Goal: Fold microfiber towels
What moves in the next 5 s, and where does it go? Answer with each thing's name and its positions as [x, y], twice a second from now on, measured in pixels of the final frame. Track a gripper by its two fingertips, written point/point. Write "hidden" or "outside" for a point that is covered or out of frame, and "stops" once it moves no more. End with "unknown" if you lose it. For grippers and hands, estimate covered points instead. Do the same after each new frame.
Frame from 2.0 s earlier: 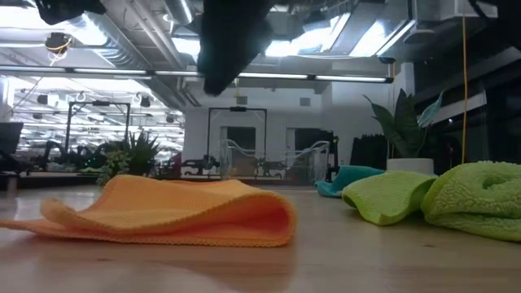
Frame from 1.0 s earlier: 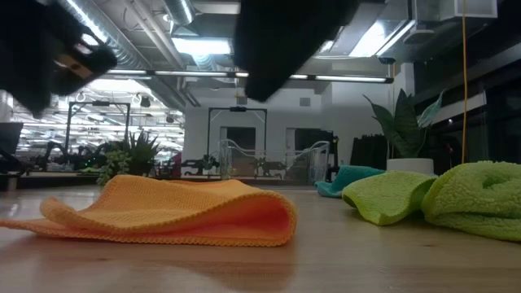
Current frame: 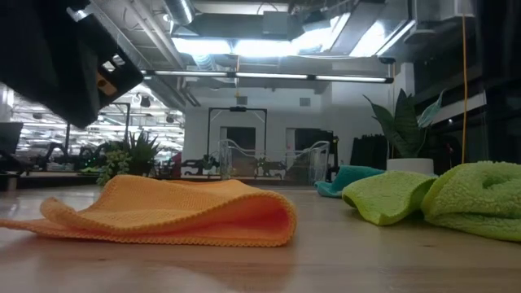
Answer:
robot's left gripper: [91, 119]/[55, 97] [123, 104]/[98, 79] [132, 101]/[110, 75] [130, 143]/[105, 108] [98, 196]/[48, 192] [82, 223]/[34, 216] [82, 211]/[32, 195] [77, 204]/[26, 202] [53, 213]/outside [45, 237]/outside [37, 240]/[9, 246]
robot's right gripper: outside/[501, 74] outside/[478, 57] [363, 35]/[343, 74] [339, 35]/[321, 89] [314, 87]/[290, 124] [317, 189]/[278, 184] [318, 193]/[274, 182] [300, 203]/[261, 189] [282, 279]/[249, 238] outside/[263, 251] [298, 291]/[270, 257]

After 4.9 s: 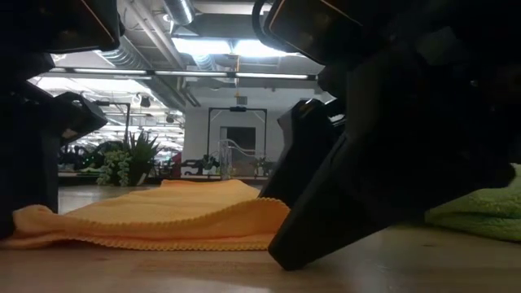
orange microfiber towel: [161, 219] [161, 218] [165, 219] [178, 125] [181, 109] [179, 133] [177, 160] [179, 176] [180, 182] [179, 190] [179, 194]
robot's left gripper: [42, 239]/[0, 247] [24, 245]/[23, 245] [15, 245]/[15, 245] outside outside [128, 40]/[128, 40] [129, 122]/[129, 122] [138, 155]/[138, 155] [142, 158]/[141, 160] [126, 155]/[123, 160] [105, 92]/[94, 86]
robot's right gripper: outside/[268, 256] [284, 277]/[273, 260] [281, 256]/[281, 256] [343, 73]/[342, 75] [257, 8]/[257, 8] [228, 62]/[228, 62] [219, 110]/[219, 110] [221, 140]/[221, 140] [216, 141]/[217, 141] [214, 140]/[220, 142] [284, 115]/[277, 125]

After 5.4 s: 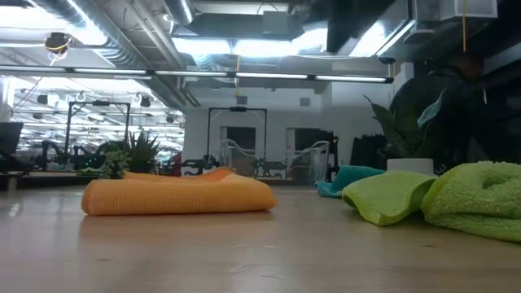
robot's left gripper: outside [63, 19]/outside outside [138, 33]/[132, 19] [134, 69]/[127, 55] [139, 76]/[130, 53] [129, 70]/[114, 44] [125, 123]/[108, 110] [128, 177]/[109, 181] [120, 209]/[98, 222] [117, 211]/[97, 224]
robot's right gripper: [355, 35]/[334, 51] [399, 44]/[390, 72] [340, 17]/[327, 49] [311, 45]/[307, 63] [292, 43]/[290, 65] [270, 26]/[268, 51] [232, 53]/[238, 88] [245, 126]/[239, 145] [239, 180]/[234, 179] [258, 204]/[248, 197] [257, 224]/[250, 213]

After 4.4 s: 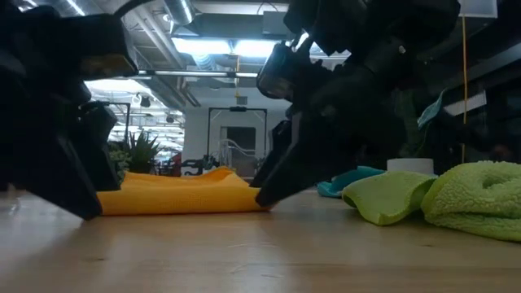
orange microfiber towel: [179, 194] [178, 193] [177, 193] [170, 193] [137, 153] [120, 129] [117, 133] [125, 124] [109, 156] [104, 175] [111, 179]
robot's left gripper: [121, 205]/[99, 217] [119, 210]/[98, 223] [111, 215]/[99, 224] [98, 217]/[97, 217] [27, 84]/[27, 84] [44, 74]/[44, 74] [18, 68]/[18, 68] outside [17, 100]/[17, 100] [13, 146]/[13, 146] [47, 149]/[47, 149]
robot's right gripper: [258, 204]/[249, 197] [257, 221]/[250, 211] [261, 227]/[256, 218] [260, 225]/[260, 225] [250, 126]/[250, 128] [224, 105]/[225, 106] [229, 91]/[230, 92] [241, 57]/[241, 59] [215, 142]/[216, 143] [192, 160]/[193, 160] [197, 165]/[198, 165]

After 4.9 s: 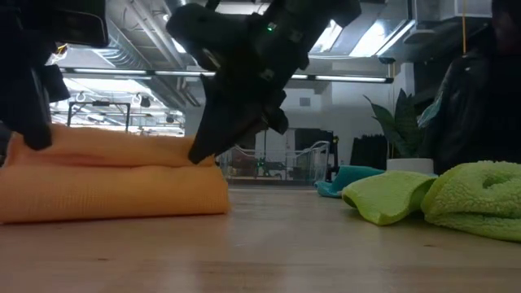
orange microfiber towel: [111, 177] [114, 185] [117, 191] [114, 189] [115, 189] [116, 189] [116, 189] [116, 189] [121, 190] [162, 186] [182, 184]
robot's left gripper: [44, 149]/[44, 149] [60, 178]/[60, 178] [57, 196]/[54, 197] [58, 168]/[54, 167] [57, 136]/[54, 132] [67, 130]/[65, 124] [65, 95]/[64, 85] [70, 67]/[71, 52] [74, 38]/[75, 20] [68, 45]/[68, 27] [54, 38]/[52, 20]
robot's right gripper: [196, 162]/[197, 162] [198, 182]/[199, 182] [194, 189]/[206, 188] [193, 190]/[212, 188] [192, 176]/[211, 176] [186, 132]/[205, 136] [169, 103]/[186, 121] [148, 103]/[168, 123] [99, 194]/[124, 198] [149, 200]/[165, 202] [173, 113]/[185, 120]

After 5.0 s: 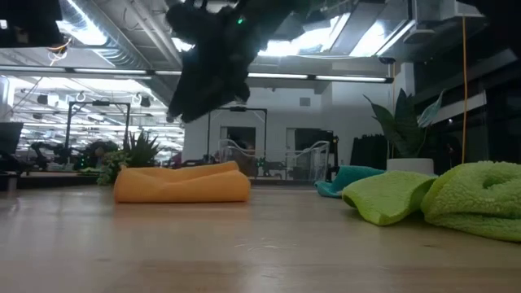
orange microfiber towel: [182, 184] [179, 184] [176, 185] [143, 190] [136, 191] [132, 191] [128, 188] [171, 183] stops
robot's left gripper: [54, 38]/[52, 20] [53, 26]/[50, 6] [63, 26]/[61, 7] [65, 26]/[63, 7] [48, 19]/outside [46, 14]/outside [46, 13]/outside [26, 4]/outside [31, 3]/outside [143, 75]/[147, 64] [185, 145]/[193, 144]
robot's right gripper: [173, 113]/[185, 120] [193, 145]/[203, 148] [217, 191]/[228, 197] [179, 153]/[198, 170] [148, 88]/[154, 119] [97, 171]/[110, 196] [59, 183]/[84, 202] [105, 153]/[127, 166] [156, 82]/[173, 92] [243, 61]/[255, 71] [262, 2]/[272, 18]

